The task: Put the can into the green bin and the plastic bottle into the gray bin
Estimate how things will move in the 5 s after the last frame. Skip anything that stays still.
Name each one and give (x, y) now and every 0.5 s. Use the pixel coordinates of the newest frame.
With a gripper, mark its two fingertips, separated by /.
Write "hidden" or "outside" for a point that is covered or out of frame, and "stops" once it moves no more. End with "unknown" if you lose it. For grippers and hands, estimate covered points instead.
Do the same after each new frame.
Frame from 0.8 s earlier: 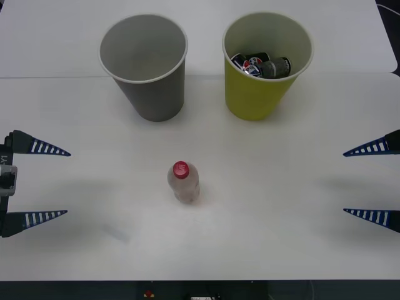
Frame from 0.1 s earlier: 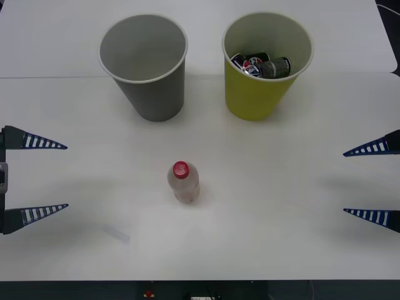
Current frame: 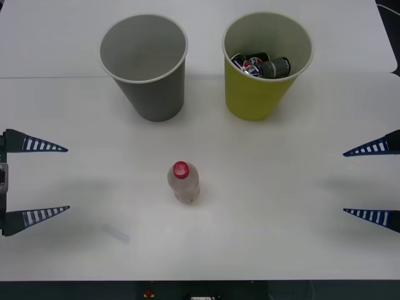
plastic bottle with red cap: (184, 182) (184, 182) (184, 182) (184, 182) (184, 182) (184, 182) (184, 181) (183, 175) (170, 165) (140, 151) (109, 134)
robot's left gripper: (67, 207)/(64, 156) (87, 217)/(85, 167) (110, 215)/(107, 169) (143, 206)/(136, 165) (178, 203)/(168, 164) (199, 202)/(188, 164) (197, 189)/(193, 174) (198, 181)/(195, 173) (185, 171)/(182, 163) (160, 160)/(156, 152) (121, 147)/(116, 139)

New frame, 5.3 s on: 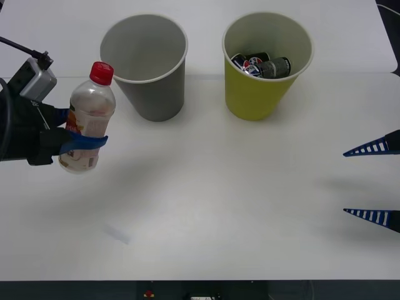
plastic bottle with red cap: (88, 121) (63, 66) (77, 22) (108, 25) (124, 42) (133, 63) (142, 83) (143, 76) stops
robot's left gripper: (101, 133)/(95, 125) (74, 82)/(69, 74) (87, 31)/(81, 24) (120, 26)/(114, 18) (138, 29)/(131, 20) (155, 42)/(130, 7) (125, 54)/(109, 13) (82, 101)/(75, 53) (65, 155)/(64, 104) (55, 187)/(55, 136) (51, 208)/(53, 156)

